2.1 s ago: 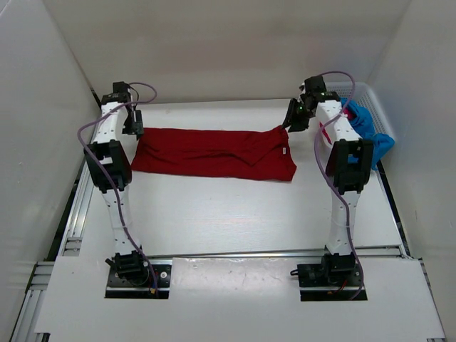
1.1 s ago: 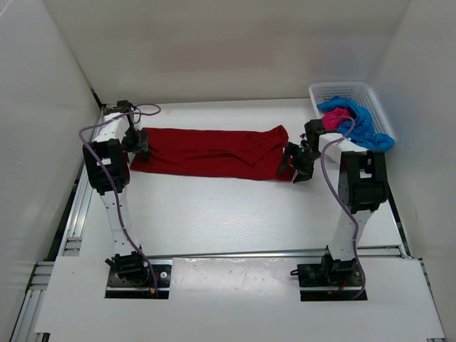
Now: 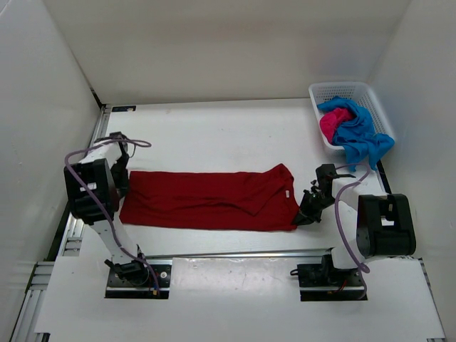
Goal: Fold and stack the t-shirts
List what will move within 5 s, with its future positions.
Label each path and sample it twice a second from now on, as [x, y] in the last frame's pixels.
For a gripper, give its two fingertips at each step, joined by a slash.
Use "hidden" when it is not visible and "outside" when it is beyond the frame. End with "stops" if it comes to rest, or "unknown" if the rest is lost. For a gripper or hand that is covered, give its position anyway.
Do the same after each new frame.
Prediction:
dark red t-shirt: [212, 200] [212, 200] [212, 200] [212, 200] [212, 200] [212, 200] [212, 200] [212, 200] [212, 200] [208, 197] [206, 189]
robot's left gripper: [102, 199]/[117, 200] [226, 169]/[236, 179] [256, 194]/[263, 204] [250, 205]/[256, 214] [250, 212]/[251, 214] [247, 191]/[247, 191] [233, 187]/[233, 187] [216, 169]/[228, 178] [144, 154]/[164, 158] [122, 167]/[130, 168] [101, 189]/[109, 188]
robot's right gripper: [293, 224]/[293, 225] [292, 224]/[293, 224] [291, 224]/[292, 225] [291, 224]/[292, 225] [292, 224]/[292, 225] [292, 224]/[292, 224] [292, 224]/[292, 225] [292, 224]/[293, 225] [289, 219]/[301, 226] [292, 224]/[292, 224] [272, 146]/[272, 146]

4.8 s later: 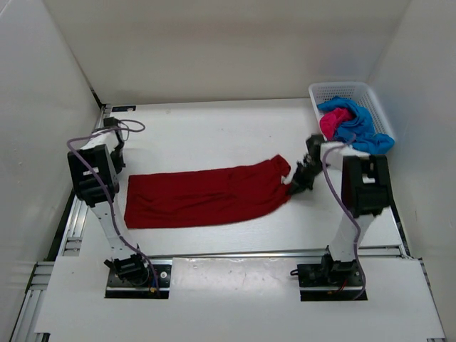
dark red t-shirt: [207, 195] [204, 180] [203, 174] [203, 174] [207, 167] [209, 164] [209, 164] [209, 164] [218, 169] [228, 178] [231, 182]
robot's left gripper: [110, 177]/[113, 177] [104, 191]/[116, 189] [123, 195]/[136, 193] [123, 199]/[135, 197] [123, 199]/[136, 197] [145, 198]/[158, 198] [147, 204]/[160, 204] [146, 203]/[159, 204] [143, 204]/[156, 205] [172, 212]/[183, 218] [181, 223]/[191, 232]
robot's right gripper: [287, 195]/[287, 195] [260, 122]/[264, 126] [269, 130]/[285, 143] [258, 136]/[271, 148] [261, 134]/[261, 134] [256, 111]/[261, 124] [228, 189]/[244, 194] [209, 224]/[223, 225] [210, 224]/[210, 224] [246, 241]/[246, 241] [264, 246]/[273, 246]

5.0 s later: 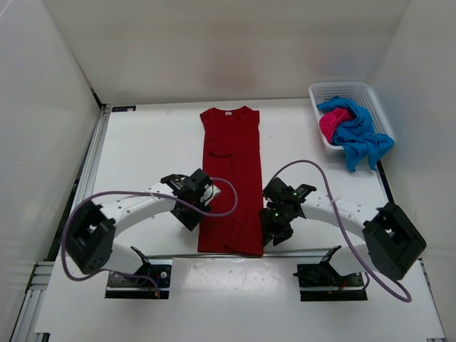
dark red t-shirt: [231, 182] [231, 182] [231, 182] [231, 182] [231, 182] [231, 182] [231, 182] [231, 182] [231, 182] [231, 171] [231, 157]
robot's left gripper: [182, 220]/[192, 229] [225, 232]/[232, 242] [226, 237]/[230, 243] [230, 246]/[230, 246] [224, 253]/[227, 256] [200, 241]/[209, 250] [190, 238]/[199, 245] [196, 242]/[204, 248] [199, 252]/[199, 252] [203, 227]/[203, 227] [206, 170]/[206, 170]
robot's right gripper: [263, 244]/[273, 244] [258, 244]/[266, 245] [258, 244]/[266, 246] [259, 245]/[266, 246] [260, 247]/[269, 248] [261, 248]/[269, 249] [259, 248]/[267, 249] [254, 249]/[261, 250] [258, 252]/[258, 252] [253, 222]/[253, 222] [257, 163]/[257, 163]

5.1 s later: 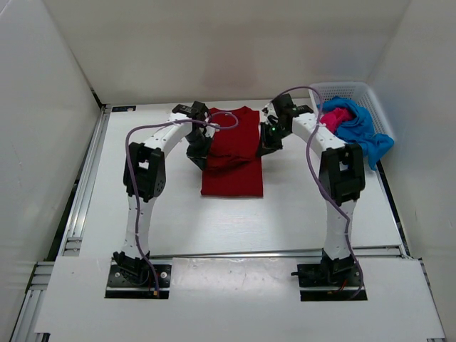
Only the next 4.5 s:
dark red t-shirt: [232, 153] [232, 152] [232, 152] [232, 152] [232, 152] [232, 152] [232, 152] [232, 152] [232, 153] [228, 177]
robot's left gripper: [205, 170]/[205, 170] [204, 161]/[204, 161] [183, 141]/[198, 144] [178, 153]/[194, 156] [189, 177]/[202, 182] [195, 187]/[209, 191] [200, 194]/[206, 195] [203, 193]/[207, 193] [203, 194]/[203, 194] [189, 213]/[189, 213]
robot's right gripper: [257, 156]/[257, 156] [257, 157]/[259, 157] [262, 142]/[267, 144] [225, 159]/[225, 159] [224, 137]/[224, 137] [249, 156]/[259, 161] [255, 196]/[266, 201] [253, 192]/[260, 196] [258, 195]/[258, 195] [261, 221]/[261, 221]

